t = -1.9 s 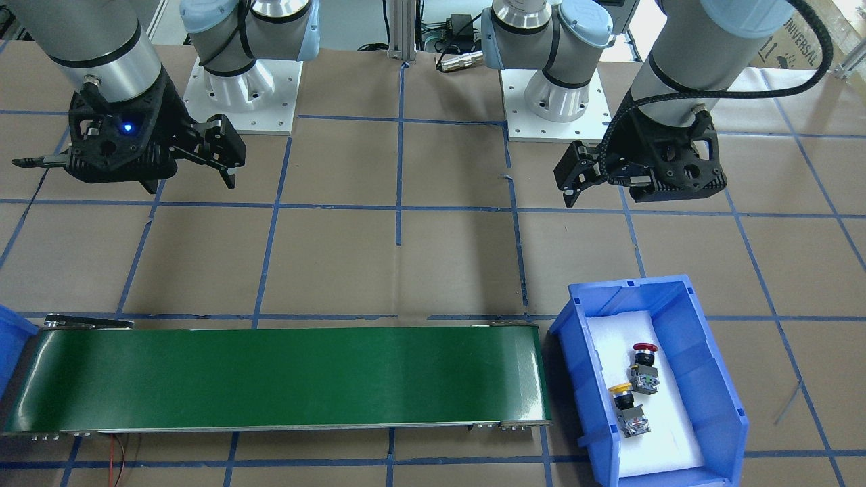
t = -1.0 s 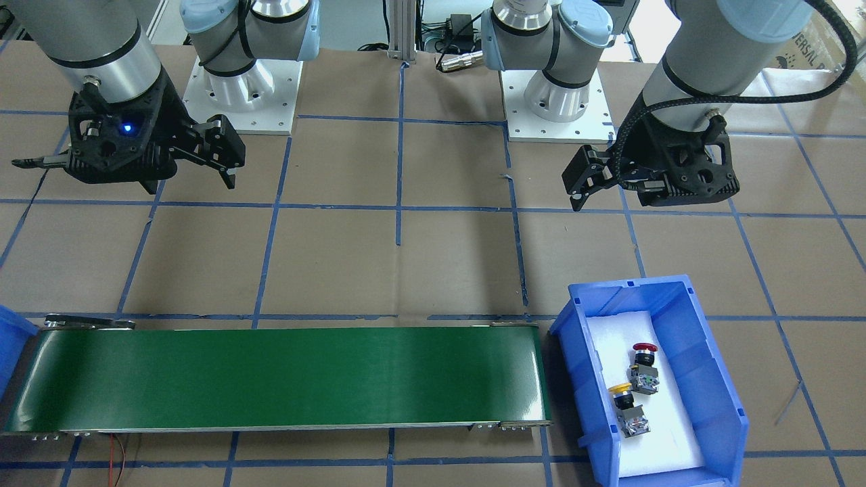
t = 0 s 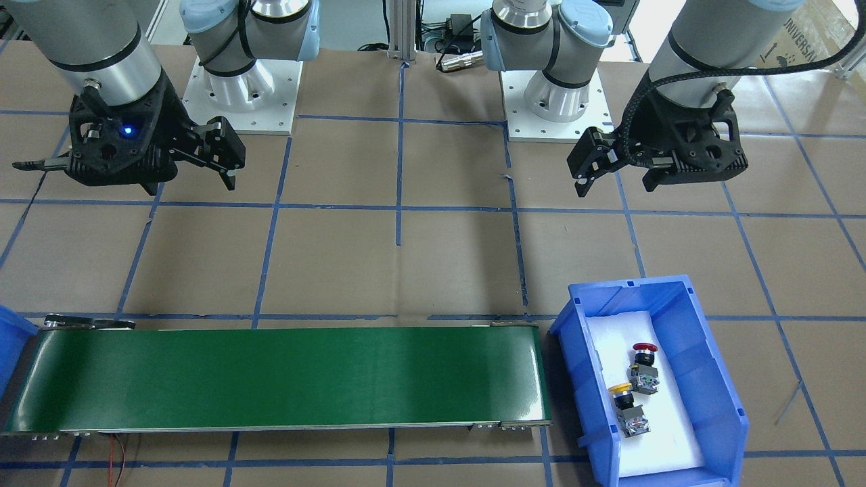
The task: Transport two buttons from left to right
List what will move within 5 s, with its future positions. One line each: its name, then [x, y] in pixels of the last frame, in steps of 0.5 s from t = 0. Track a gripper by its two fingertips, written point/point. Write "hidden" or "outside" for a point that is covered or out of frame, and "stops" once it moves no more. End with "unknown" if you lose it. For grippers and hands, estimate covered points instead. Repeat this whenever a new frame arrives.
robot's left gripper: [643, 188]/[582, 193] [654, 198]/[593, 204] [653, 196]/[593, 202] [656, 224]/[596, 230] [654, 296]/[595, 301] [663, 346]/[604, 351] [680, 371]/[623, 373] [681, 383]/[628, 380] [670, 392]/[625, 388] [657, 399]/[620, 399] [658, 410]/[620, 411]
robot's right gripper: [231, 187]/[160, 192] [231, 188]/[160, 193] [216, 193]/[143, 195] [212, 212]/[139, 214] [220, 224]/[148, 227] [219, 221]/[147, 223] stops

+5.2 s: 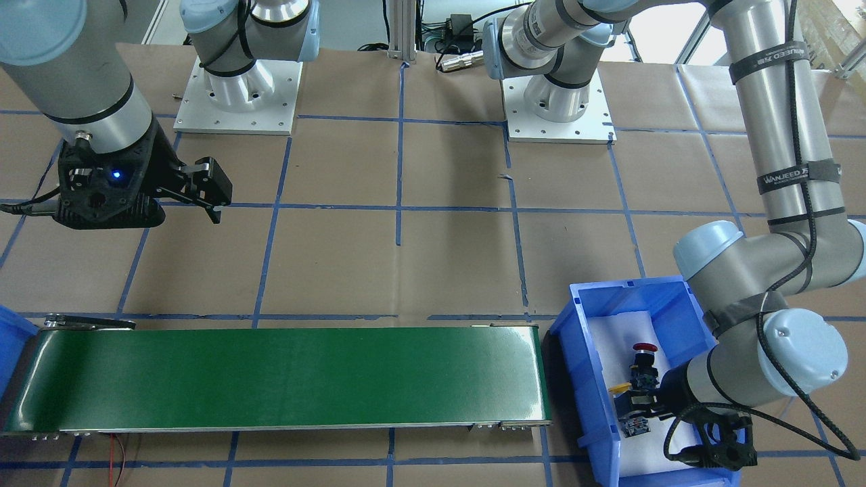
yellow-capped push button: [629, 411] [629, 411] [636, 404] [643, 396] [629, 375] [588, 339] [548, 318] [508, 347] [469, 376] [452, 382] [442, 382]
robot's left gripper: [657, 413]/[620, 415] [655, 418]/[618, 420] [640, 418]/[618, 419] [649, 416]/[627, 416] [667, 382]/[643, 383] [637, 320]/[611, 323] [553, 325]/[527, 328] [486, 378]/[462, 381] [478, 383]/[453, 387] [524, 383]/[466, 392] [604, 378]/[546, 387]
robot's right gripper: [216, 219]/[145, 222] [214, 220]/[142, 223] [211, 222]/[139, 224] [203, 224]/[131, 226] [200, 229]/[128, 232] [200, 231]/[129, 234] [201, 231]/[130, 235] [200, 231]/[128, 235] [196, 227]/[123, 230] [187, 225]/[109, 228] [188, 198]/[110, 200]

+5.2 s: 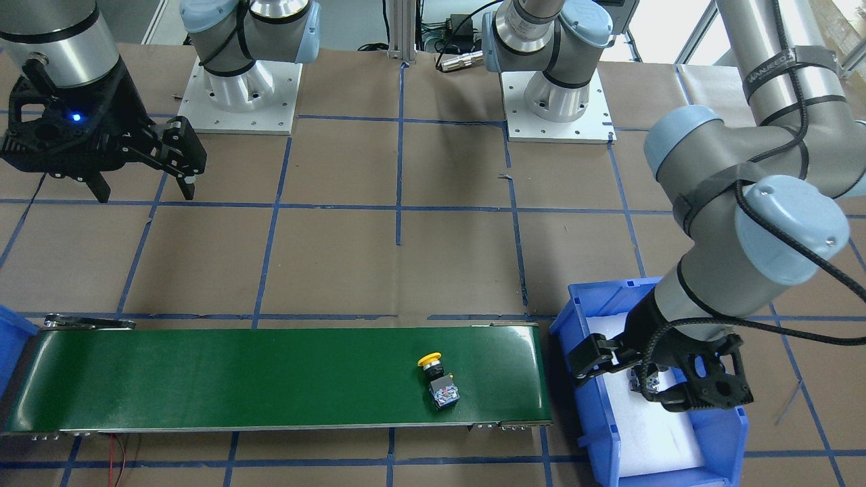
yellow-capped push button: [438, 381] [433, 381] [425, 381] [417, 381] [406, 381] [395, 381] [385, 381] [375, 381] [366, 381] [356, 381] [347, 382]
red-capped push button: [644, 369] [644, 369] [644, 369] [644, 369] [644, 369] [644, 369] [644, 369] [642, 368] [641, 368] [639, 368] [626, 337]
robot's left gripper: [634, 376]/[576, 381] [695, 368]/[635, 362] [679, 362]/[629, 355] [680, 359]/[638, 352] [669, 359]/[630, 353] [663, 363]/[629, 357] [662, 371]/[628, 365] [661, 374]/[627, 368] [657, 376]/[623, 371] [651, 381]/[626, 377] [665, 366]/[640, 362]
robot's right gripper: [189, 198]/[111, 200] [196, 200]/[121, 202] [203, 202]/[130, 202] [208, 201]/[136, 203] [209, 202]/[138, 204] [208, 203]/[137, 205] [208, 203]/[137, 205] [212, 215]/[141, 217] [248, 279]/[180, 285] [288, 337]/[224, 348] [327, 360]/[264, 373]

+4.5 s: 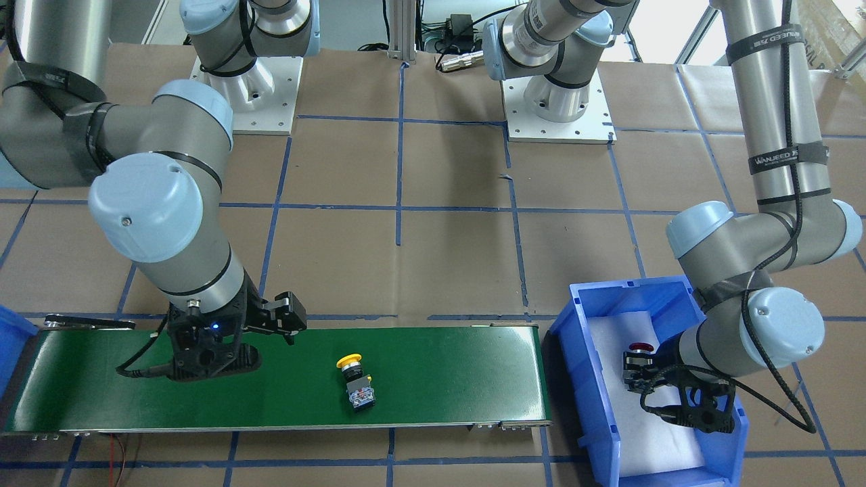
yellow-capped push button: [356, 381] [347, 382] [337, 383] [329, 383] [322, 383] [307, 384] [286, 385] [185, 376] [38, 347] hidden hidden
red-capped push button: [639, 368] [626, 336] [612, 304] [583, 312] [539, 354] [518, 376] [510, 386] [499, 390] [492, 390] [483, 390] [474, 390]
robot's left gripper: [651, 381]/[626, 377] [665, 364]/[641, 361] [655, 306]/[628, 304] [577, 317]/[548, 317] [543, 374]/[516, 374] [538, 389]/[506, 389] [564, 381]/[506, 382] [604, 327]/[542, 330] [630, 239]/[567, 242] [643, 204]/[581, 208] [643, 203]/[581, 207]
robot's right gripper: [290, 339]/[226, 350] [328, 360]/[266, 373] [346, 373]/[285, 387] [350, 394]/[290, 408] [347, 401]/[289, 415] [333, 408]/[301, 416] [304, 413]/[280, 420] [210, 407]/[183, 416] [52, 378]/[21, 388] outside outside

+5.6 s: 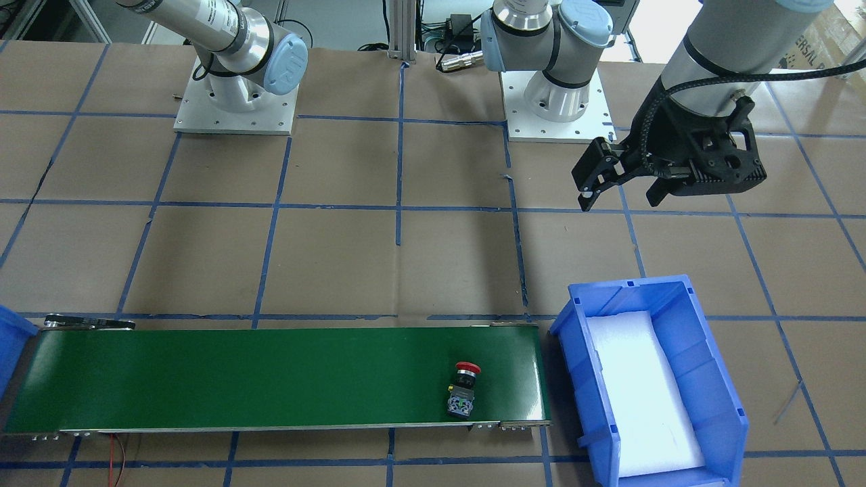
red-capped push button: [463, 390] [454, 390] [445, 390] [437, 390] [429, 391] [420, 391] [410, 391] [401, 391] [392, 391] [383, 391] [373, 391]
robot's left gripper: [646, 203]/[584, 207] [648, 202]/[586, 207] [656, 202]/[594, 207] [665, 200]/[603, 207] [656, 190]/[593, 193] [655, 163]/[589, 159] [643, 144]/[579, 140] [641, 142]/[578, 139] [646, 125]/[584, 124] [629, 111]/[571, 110] [628, 141]/[570, 137]
robot's right gripper: outside outside outside outside outside outside outside outside outside outside [130, 409]/[87, 417]

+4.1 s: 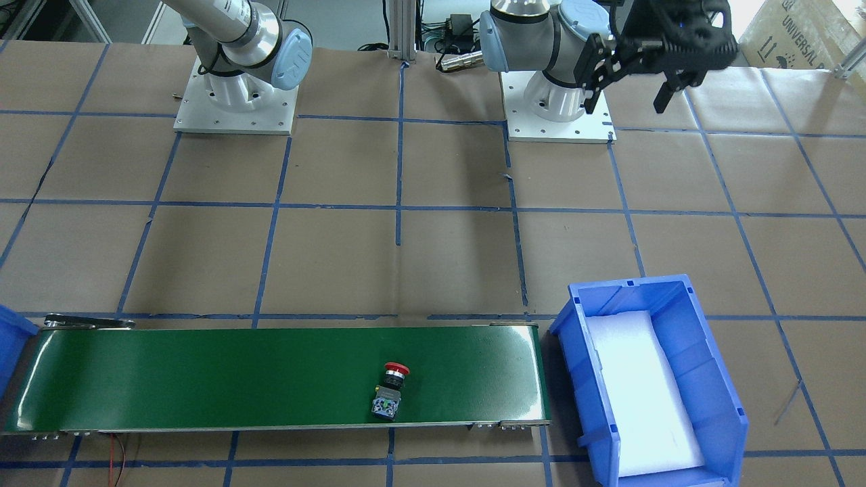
red-capped push button: [390, 391] [381, 391] [371, 391] [363, 392] [354, 392] [346, 392] [338, 392] [333, 392] [327, 393] [291, 396] [254, 400]
robot's left gripper: [653, 108]/[590, 109] [625, 117]/[568, 116] [631, 140]/[573, 137] [642, 140]/[582, 139] [648, 185]/[588, 183] [667, 213]/[604, 212] [677, 222]/[612, 222] [675, 224]/[611, 223] [659, 251]/[594, 250] [649, 256]/[584, 256] [651, 257]/[586, 256]
robot's right gripper: outside [18, 404]/outside [154, 408]/[110, 414] [233, 406]/[193, 405] [285, 409]/[246, 407] [322, 409]/[284, 406] [340, 408]/[301, 405] [342, 415]/[305, 412] [337, 418]/[306, 416] [326, 421]/[302, 421] [292, 430]/[266, 430]

